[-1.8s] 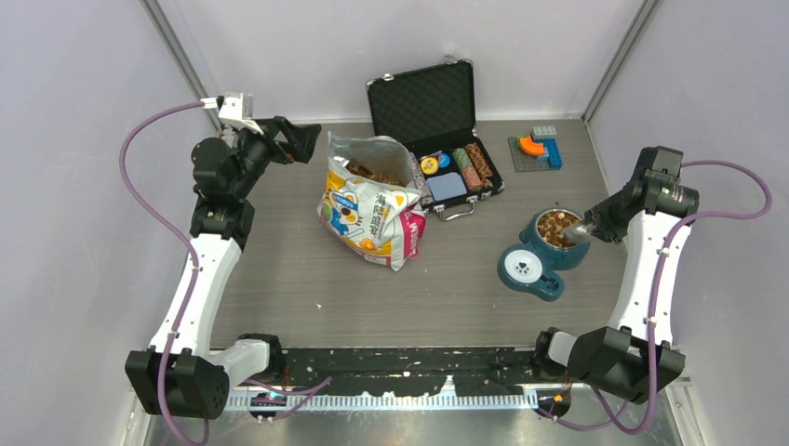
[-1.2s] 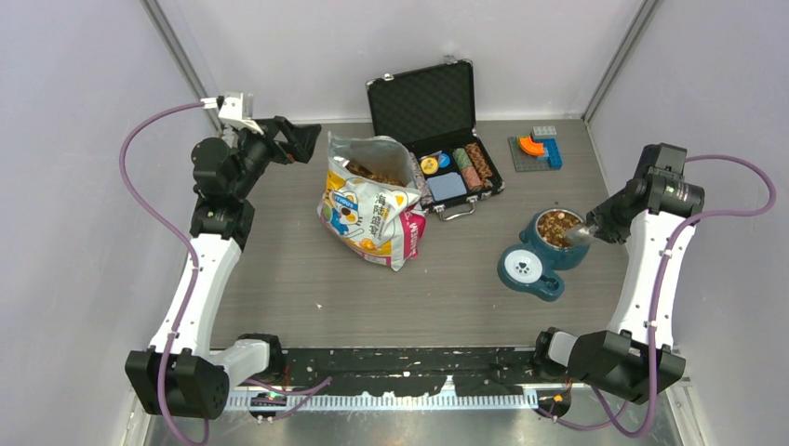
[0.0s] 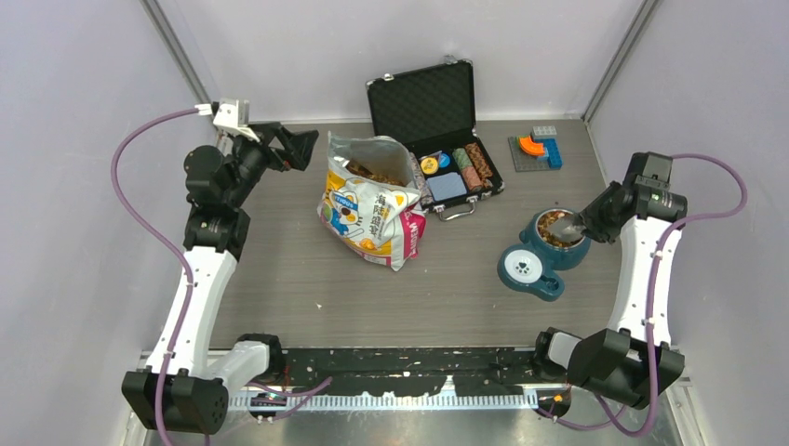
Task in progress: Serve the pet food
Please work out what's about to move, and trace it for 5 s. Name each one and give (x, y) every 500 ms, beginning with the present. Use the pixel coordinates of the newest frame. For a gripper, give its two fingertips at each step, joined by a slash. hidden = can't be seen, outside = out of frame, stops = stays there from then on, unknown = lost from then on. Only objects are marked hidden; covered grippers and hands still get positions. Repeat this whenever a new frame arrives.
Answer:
clear plastic scoop: (570, 227) (579, 194) (515, 148) (437, 124) (402, 148) (393, 167) (387, 172) (382, 174) (377, 174) stops
robot's left gripper: (280, 123)/(315, 129) (279, 123)/(314, 129) (284, 124)/(317, 126) (286, 136)/(318, 136) (287, 138)/(319, 139) (292, 138)/(324, 139) stops
robot's right gripper: (576, 224)/(583, 231) (593, 205)/(600, 212) (544, 166)/(549, 171) (470, 132)/(474, 134) (435, 148)/(441, 146) (414, 170)/(421, 165) (403, 172)/(410, 167) (387, 179)/(393, 174) (378, 182)/(385, 179) (376, 183)/(383, 182) (383, 176)/(389, 177)

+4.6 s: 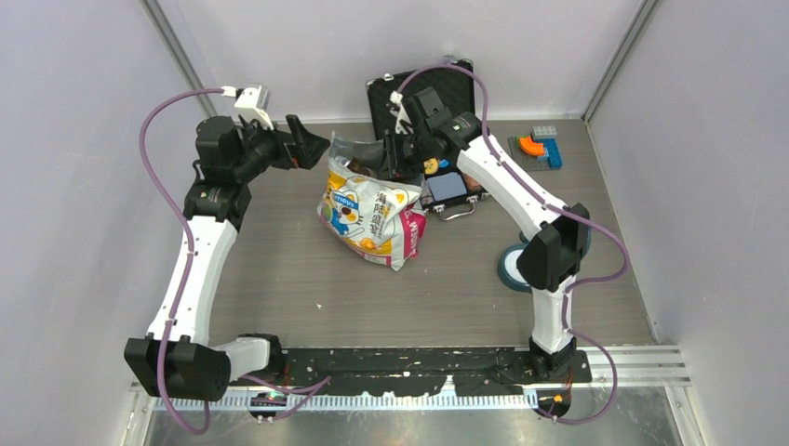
clear plastic scoop: (372, 171) (373, 169) (375, 167) (380, 158) (384, 158) (390, 158) (391, 158) (396, 157) (401, 151) (402, 140) (401, 129)
robot's right gripper: (377, 182)/(384, 182) (385, 174)/(391, 175) (397, 170)/(403, 171) (407, 161)/(413, 162) (414, 162)/(420, 164) (420, 164)/(426, 165) (421, 164)/(426, 166) (430, 169)/(434, 173) (435, 164)/(437, 168) (436, 156)/(437, 161) (436, 150)/(436, 154)

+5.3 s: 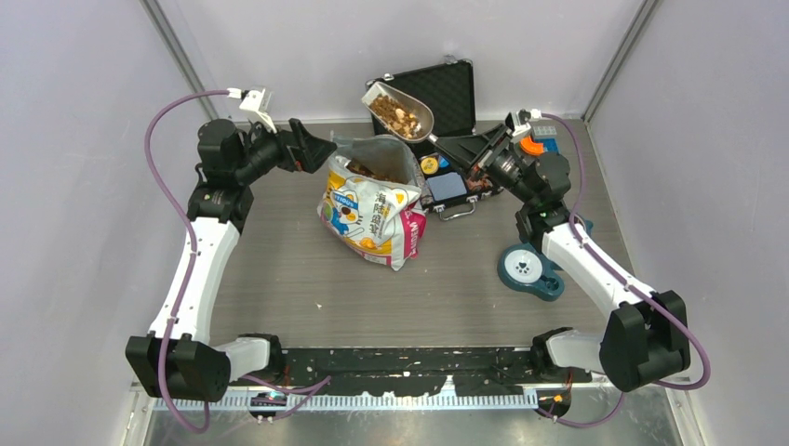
clear plastic scoop: (402, 115) (452, 117) (509, 121) (530, 157) (545, 194) (560, 230) (566, 237) (572, 244) (579, 247) stops
robot's left gripper: (307, 137)/(335, 143) (306, 137)/(334, 144) (304, 136)/(333, 143) (303, 137)/(332, 144) (298, 136)/(327, 143) (290, 129)/(320, 137) (285, 129)/(315, 136) (281, 126)/(311, 132) stops
robot's right gripper: (438, 141)/(437, 145) (445, 139)/(444, 143) (530, 153)/(531, 158) (564, 191)/(565, 198) (571, 228)/(572, 236) (572, 247)/(574, 255) (578, 250)/(580, 259) (581, 254)/(583, 263) (588, 251)/(591, 260) (594, 248)/(597, 257) (586, 240)/(590, 249)

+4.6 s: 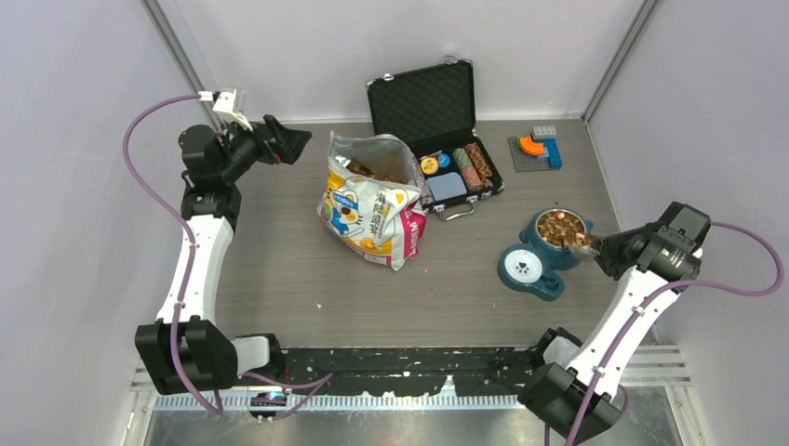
robot's right gripper: (594, 247)/(597, 256) (586, 238)/(590, 247) (587, 236)/(591, 245) (586, 233)/(590, 241) (590, 236)/(594, 245) (592, 238)/(597, 247) (594, 240)/(599, 249) (596, 236)/(602, 245) (593, 230)/(599, 238) (595, 231)/(601, 239) (597, 224)/(603, 231)

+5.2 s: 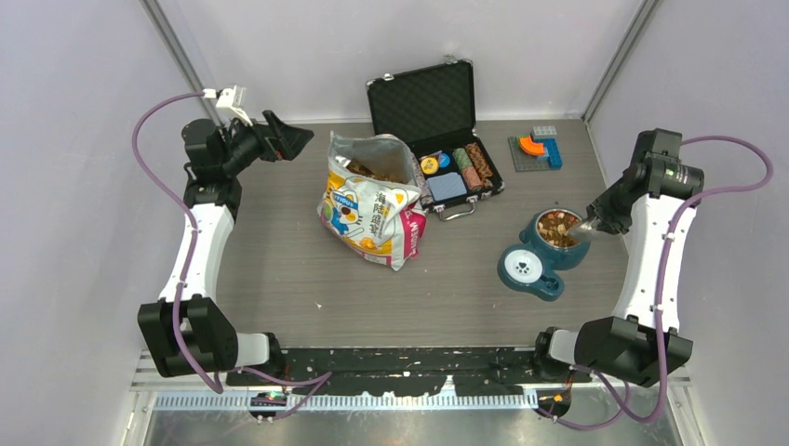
clear plastic scoop: (582, 228) (584, 223) (582, 219) (558, 196) (528, 168) (448, 143) (397, 144) (389, 173) (382, 175) (378, 176) (374, 176)
robot's right gripper: (592, 220)/(599, 227) (591, 214)/(599, 221) (590, 214)/(598, 220) (582, 226)/(589, 232) (549, 188)/(555, 192) (469, 150)/(473, 152) (430, 149)/(437, 148) (410, 184)/(413, 176) (408, 167)/(411, 158) (397, 178)/(401, 171) (386, 186)/(391, 180)

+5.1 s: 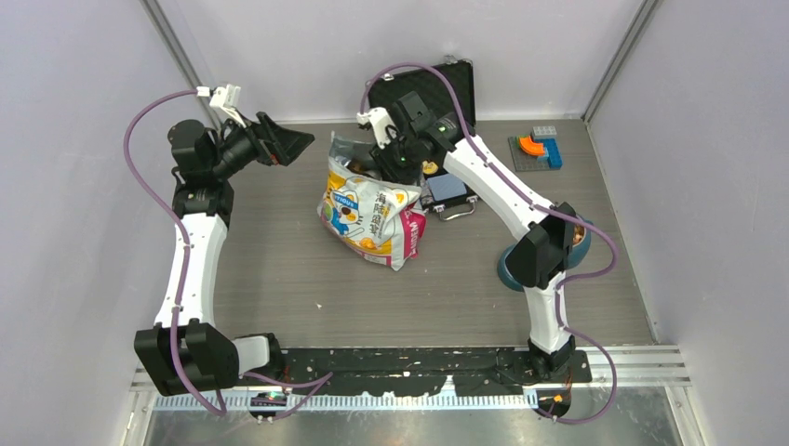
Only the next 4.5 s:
clear plastic scoop: (374, 176) (369, 175) (371, 174) (375, 167) (383, 158) (390, 159) (394, 163) (398, 160) (402, 161) (406, 159)
robot's right gripper: (384, 187)/(389, 181) (377, 185)/(383, 183) (382, 182)/(387, 182) (399, 170)/(405, 170) (414, 157)/(420, 157) (416, 160)/(422, 160) (424, 165)/(431, 164) (430, 165)/(437, 165) stops

